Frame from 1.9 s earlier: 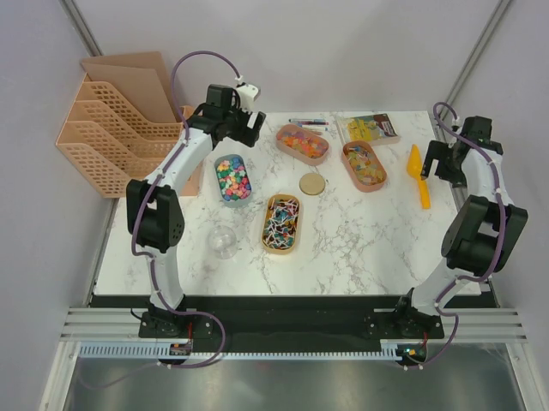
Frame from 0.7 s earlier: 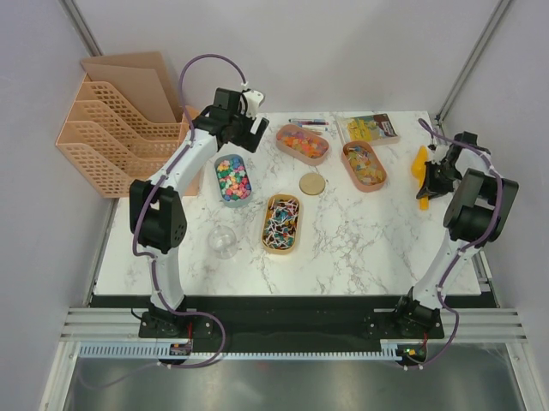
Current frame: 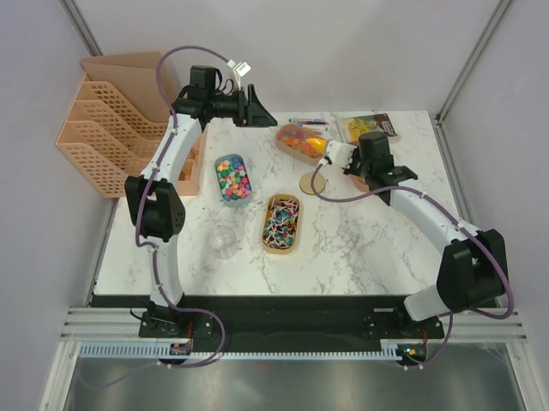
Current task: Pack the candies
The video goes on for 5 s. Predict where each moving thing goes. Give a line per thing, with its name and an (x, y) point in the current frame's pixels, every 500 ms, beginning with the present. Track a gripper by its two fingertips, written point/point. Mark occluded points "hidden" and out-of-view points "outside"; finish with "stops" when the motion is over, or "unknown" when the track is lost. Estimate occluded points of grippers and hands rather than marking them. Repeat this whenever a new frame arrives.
yellow plastic scoop: (333, 151) (323, 124) (311, 133) (307, 134) (302, 135) (297, 133) (293, 137) (292, 153) (292, 165) stops
robot's left gripper: (268, 123)/(276, 122) (269, 139)/(271, 131) (271, 137)/(271, 129) (271, 137)/(271, 130) (274, 135)/(274, 135) (272, 139)/(272, 139) (262, 141)/(262, 141) (259, 150)/(259, 150) (265, 163)/(265, 163) stops
robot's right gripper: (369, 159)/(371, 154) (353, 127)/(355, 121) (342, 133)/(343, 128) (337, 134)/(338, 129) (332, 133)/(332, 128) (341, 120)/(355, 88) (332, 151)/(337, 122) (330, 175)/(332, 148) (319, 164)/(321, 138) (318, 175)/(316, 151) (316, 180)/(314, 161)

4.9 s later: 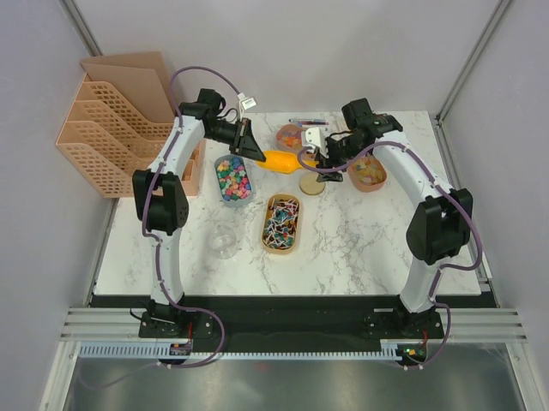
yellow plastic scoop: (291, 163) (291, 163) (292, 163) (293, 164) (300, 155) (328, 143) (342, 145) (352, 156) (357, 164) stops
robot's left gripper: (265, 160)/(265, 160) (266, 159)/(266, 159) (266, 162)/(266, 162) (266, 162)/(266, 162) (261, 154)/(264, 154) (241, 123)/(254, 129) (255, 142)/(266, 149) (282, 141)/(291, 152) (289, 139)/(294, 156) (291, 138)/(293, 154) (290, 151)/(290, 165)
robot's right gripper: (317, 180)/(315, 161) (313, 181)/(314, 163) (312, 175)/(314, 157) (313, 174)/(314, 162) (316, 168)/(317, 161) (345, 145)/(349, 138) (355, 155)/(359, 149) (364, 167)/(369, 161) (368, 174)/(373, 168) stops

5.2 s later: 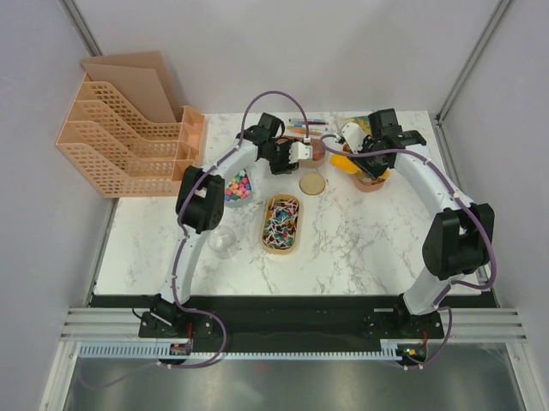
yellow plastic scoop: (355, 166) (353, 170) (353, 171) (348, 170) (344, 169) (341, 163) (337, 158) (336, 159) (337, 159) (341, 158) (362, 148)
pink tray of orange and purple gummies: (298, 151) (297, 157) (295, 162) (295, 169) (295, 175) stops
round gold lid: (312, 183) (312, 183) (312, 188) (314, 197) (315, 204) stops
clear round jar: (222, 241) (222, 241) (222, 241) (222, 241) (222, 241) (222, 241) (222, 241) (223, 241) (224, 239) (231, 211) (273, 171)
robot's left gripper: (291, 160)/(291, 173) (291, 170)/(291, 177) (289, 180)/(288, 185) (289, 184)/(286, 192) (288, 156)/(286, 174) (238, 180)/(240, 189) (222, 236)/(223, 245) (226, 240)/(227, 248) (229, 244)/(229, 247) (232, 224)/(232, 224) (271, 188)/(271, 188)
robot's right gripper: (367, 175)/(372, 169) (366, 178)/(370, 172) (367, 179)/(371, 172) (365, 177)/(367, 170) (361, 174)/(364, 167) (355, 170)/(358, 164) (351, 165)/(354, 158) (352, 166)/(354, 160) (352, 167)/(354, 160) (354, 164)/(356, 158) (377, 157)/(382, 151)

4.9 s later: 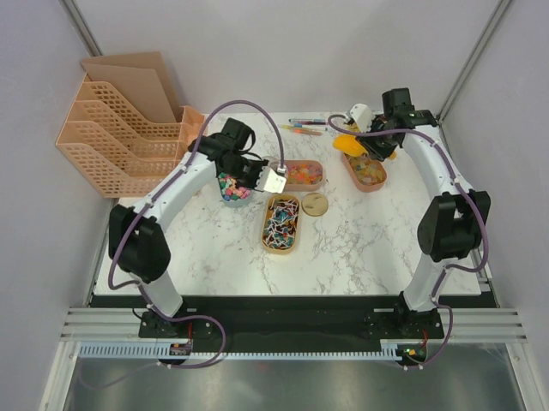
yellow plastic scoop: (359, 147) (379, 157) (378, 164) (377, 171) (371, 168) (339, 150) (331, 163) (333, 167) (329, 167) (321, 168) (311, 169)
clear round jar: (269, 168) (306, 193) (309, 213) (312, 232) (316, 247) stops
robot's left gripper: (265, 185)/(265, 185) (290, 203)/(290, 203) (297, 238)/(297, 238) (295, 256)/(291, 257) (329, 213)/(308, 227) (285, 142)/(285, 142) (267, 139)/(267, 139) (268, 150)/(268, 150) (266, 162)/(266, 162) (264, 171)/(264, 171) (264, 173)/(264, 173)
robot's right gripper: (373, 157)/(377, 151) (391, 167)/(396, 162) (390, 184)/(394, 178) (387, 189)/(392, 183) (386, 177)/(391, 170) (350, 158)/(353, 152) (346, 165)/(347, 158) (348, 168)/(349, 161) (346, 165)/(346, 158) (341, 163)/(340, 156) (338, 166)/(337, 160)

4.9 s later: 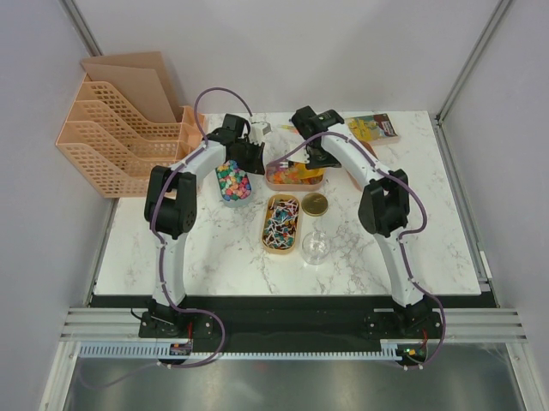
yellow plastic scoop: (312, 169) (301, 172) (299, 173) (299, 172) (300, 172) (302, 168) (311, 167) (332, 187) (353, 212) (350, 222) (345, 228)
robot's left gripper: (264, 173)/(264, 173) (264, 175)/(264, 175) (264, 175)/(264, 175) (264, 175)/(264, 175) (263, 174)/(265, 175) (254, 144)/(265, 150) (232, 133)/(250, 141) (228, 127)/(251, 136) (224, 124)/(247, 134) (220, 129)/(245, 139) (218, 136)/(242, 145)
robot's right gripper: (339, 166)/(338, 159) (327, 170)/(327, 164) (324, 173)/(323, 167) (322, 176)/(322, 170) (324, 177)/(324, 171) (323, 177)/(324, 171) (333, 179)/(334, 172) (359, 195)/(359, 188) (384, 213)/(382, 205) (384, 216)/(381, 208) (378, 216)/(374, 209)

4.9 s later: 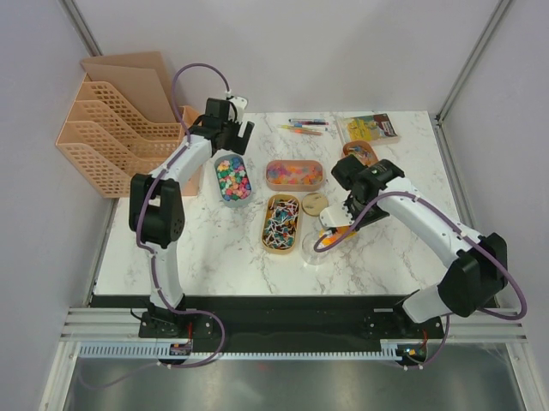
yellow plastic scoop: (346, 229) (340, 227) (334, 223) (332, 207) (331, 188) (332, 186) (334, 184) (338, 181) (338, 172) (342, 169) (349, 170)
pink tray of orange and purple gummies: (294, 175) (294, 175) (294, 175) (294, 175) (294, 175) (294, 175) (294, 175) (294, 175) (294, 175) (308, 173) (328, 168)
blue-grey tray of colourful candies: (232, 180) (232, 180) (232, 180) (232, 180) (232, 180) (232, 180) (232, 176) (231, 171) (230, 180) (249, 187) (273, 181)
robot's left gripper: (218, 137)/(243, 146) (216, 136)/(241, 145) (219, 137)/(244, 145) (236, 134)/(255, 145) (235, 159)/(249, 167) (245, 163)/(254, 169) (243, 167)/(250, 171) (249, 167)/(249, 167) (241, 191)/(241, 191) (261, 198)/(261, 198) (278, 191)/(278, 191)
robot's right gripper: (379, 216)/(375, 209) (374, 214)/(369, 207) (372, 207)/(367, 200) (378, 190)/(376, 182) (367, 186)/(367, 178) (369, 185)/(369, 177) (369, 186)/(368, 178) (373, 182)/(374, 175) (371, 172)/(372, 165) (374, 171)/(374, 163) (382, 172)/(383, 165)

